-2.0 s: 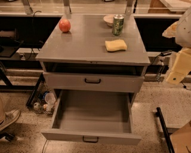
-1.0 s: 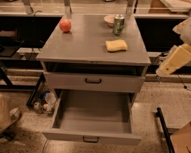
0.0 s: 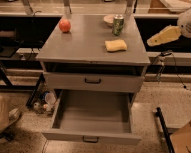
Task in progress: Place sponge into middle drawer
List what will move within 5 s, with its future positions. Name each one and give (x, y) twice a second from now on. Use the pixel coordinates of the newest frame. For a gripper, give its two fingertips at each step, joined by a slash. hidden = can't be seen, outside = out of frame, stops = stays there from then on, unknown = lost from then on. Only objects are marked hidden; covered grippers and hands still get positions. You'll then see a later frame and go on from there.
yellow sponge: (116, 46) (116, 46) (116, 46) (116, 46) (116, 46) (116, 46) (116, 46) (116, 45) (116, 45) (117, 41) (117, 41)
robot gripper: (149, 43)/(179, 17) (142, 43)/(172, 20) (135, 44)/(164, 23) (121, 47)/(148, 28) (114, 50)/(138, 31) (110, 50)/(132, 33) (109, 50)/(129, 35) (110, 49)/(119, 41) (111, 49)/(114, 42) (113, 46)/(116, 38) (114, 46)/(117, 38)

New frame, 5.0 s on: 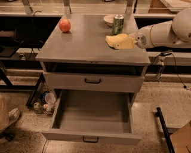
yellow sponge: (117, 41) (113, 57) (105, 74) (100, 87) (96, 100) (95, 106) (96, 109) (96, 108) (95, 109) (94, 110) (95, 113)
robot gripper: (114, 46)/(117, 38) (110, 64)/(113, 55) (104, 81)/(106, 72) (99, 94)/(101, 85) (95, 105)/(97, 98) (94, 112)/(96, 105) (94, 114)/(96, 107) (93, 113)/(95, 107) (91, 113)/(94, 106) (92, 115)/(97, 106) (95, 119)/(105, 106)

